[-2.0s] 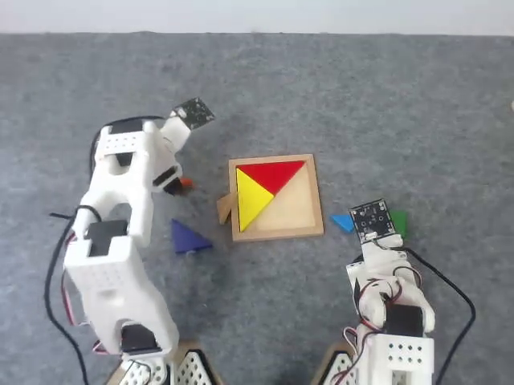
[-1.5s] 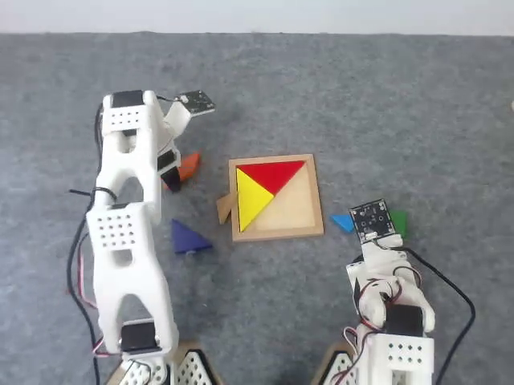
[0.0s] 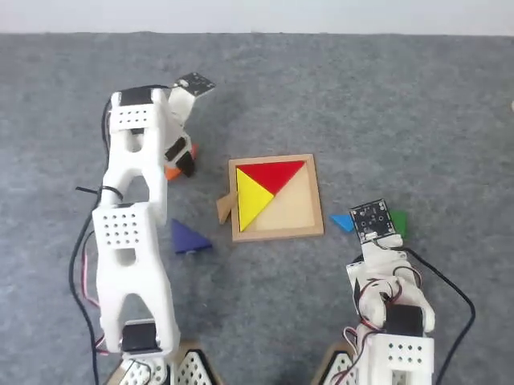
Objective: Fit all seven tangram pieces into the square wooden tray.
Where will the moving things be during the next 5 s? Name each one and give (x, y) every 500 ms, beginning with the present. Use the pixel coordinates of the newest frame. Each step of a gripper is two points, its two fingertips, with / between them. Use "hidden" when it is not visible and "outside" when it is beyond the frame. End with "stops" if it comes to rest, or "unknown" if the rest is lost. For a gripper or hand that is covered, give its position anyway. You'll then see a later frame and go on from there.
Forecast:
orange parallelogram piece: (179, 164) (171, 178) (167, 206) (167, 213) (168, 214) (168, 214) (168, 214) (167, 215) (163, 210) (161, 208) (159, 206)
dark blue triangle piece: (187, 239) (187, 239) (190, 240) (190, 241) (194, 245) (195, 246) (195, 246) (196, 251) (206, 249) stops
left gripper: (190, 176)/(176, 161) (175, 192)/(166, 181) (156, 220)/(150, 208) (163, 215)/(155, 205) (178, 221)/(168, 211) (174, 227)/(164, 216) (163, 211)/(153, 201) (180, 226)/(170, 215) (171, 222)/(161, 210) (169, 222)/(155, 205) (171, 224)/(153, 203)

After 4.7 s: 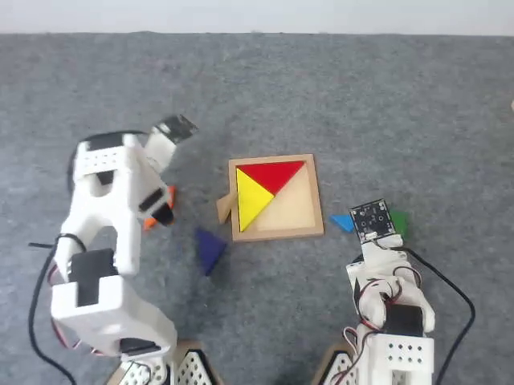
orange parallelogram piece: (160, 208) (158, 205) (161, 207) (161, 207) (161, 206) (157, 203) (158, 203) (158, 204) (167, 211) stops
left gripper: (170, 224)/(153, 204) (172, 225)/(153, 202) (171, 221)/(156, 202) (171, 221)/(156, 202) (171, 221)/(156, 202) (159, 210)/(149, 198) (156, 210)/(147, 200) (161, 214)/(152, 202) (172, 227)/(162, 214) (178, 237)/(162, 218) (180, 239)/(160, 213)

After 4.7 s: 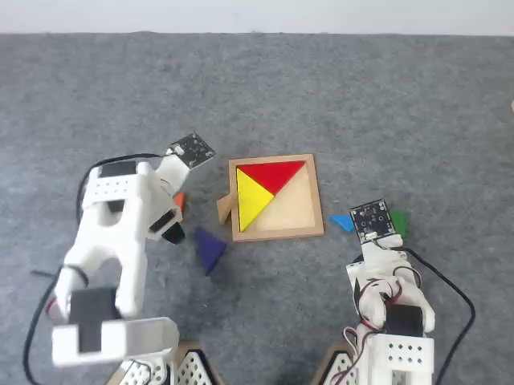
orange parallelogram piece: (169, 213) (165, 209) (162, 207) (160, 205) (160, 205) (160, 205) (163, 207) (166, 208) (167, 205) (167, 206) (166, 209)
left gripper: (180, 242)/(161, 219) (180, 237)/(159, 209) (171, 228)/(154, 203) (168, 219)/(154, 198) (169, 187)/(157, 174) (170, 215)/(157, 199) (171, 219)/(161, 203) (173, 217)/(164, 202) (177, 198)/(168, 189) (185, 212)/(171, 196) (183, 212)/(170, 198)

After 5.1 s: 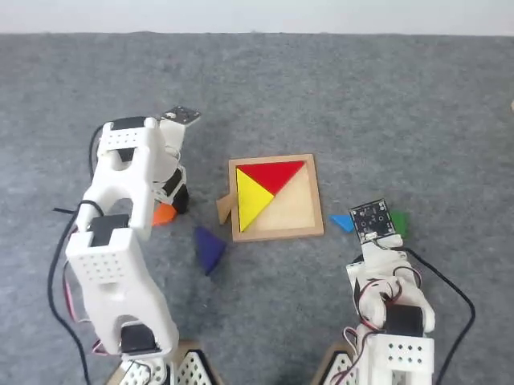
orange parallelogram piece: (165, 210) (164, 208) (162, 207) (161, 206) (167, 204) (178, 211) (178, 215) (181, 214) (200, 206) (219, 197) (255, 195)
left gripper: (182, 213)/(170, 199) (179, 214)/(166, 199) (176, 215)/(162, 198) (173, 217)/(160, 199) (173, 206)/(164, 195) (186, 208)/(176, 199) (192, 221)/(178, 205) (197, 229)/(180, 208) (213, 218)/(198, 200) (228, 206)/(216, 192) (264, 202)/(253, 189)

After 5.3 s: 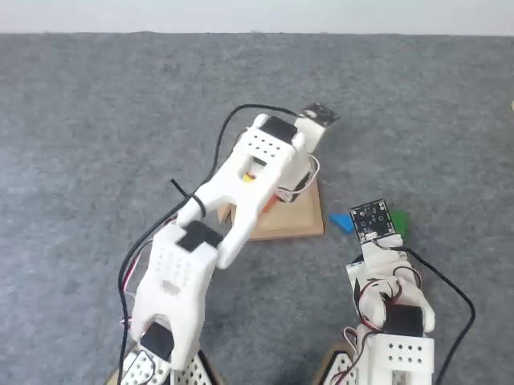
orange parallelogram piece: (279, 194) (283, 184) (288, 188) (292, 192) (292, 191) (289, 192) (290, 189) (289, 191) (307, 202) (309, 207) (308, 209)
left gripper: (289, 201)/(279, 188) (295, 188)/(284, 177) (301, 187)/(291, 177) (308, 186)/(297, 176) (309, 186)/(297, 176) (307, 188)/(295, 177) (308, 192)/(296, 180) (298, 187)/(287, 177) (305, 194)/(294, 184) (318, 190)/(308, 180) (321, 200)/(311, 190)

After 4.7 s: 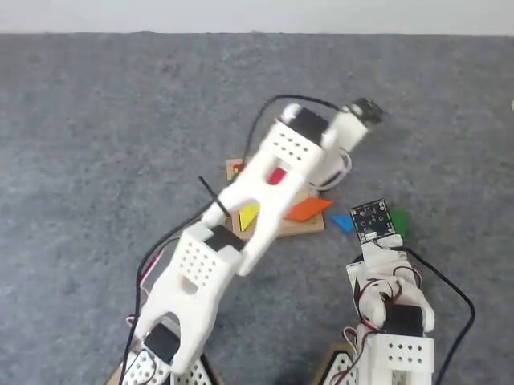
orange parallelogram piece: (308, 209) (308, 209) (308, 209) (308, 209) (307, 205) (294, 201) (292, 201) (284, 201) (285, 201) (291, 201) (297, 201)
dark blue triangle piece: hidden hidden hidden (209, 249) (208, 248) (202, 241) (203, 242) (206, 246) (209, 249) stops
left gripper: (324, 188)/(314, 178) (319, 208)/(309, 198) (303, 220)/(292, 209) (312, 228)/(300, 217) (314, 215)/(303, 204) (300, 189)/(290, 179) (301, 195)/(291, 184) (289, 192)/(278, 183) (270, 212)/(259, 202) (277, 202)/(267, 192) (285, 192)/(275, 182)

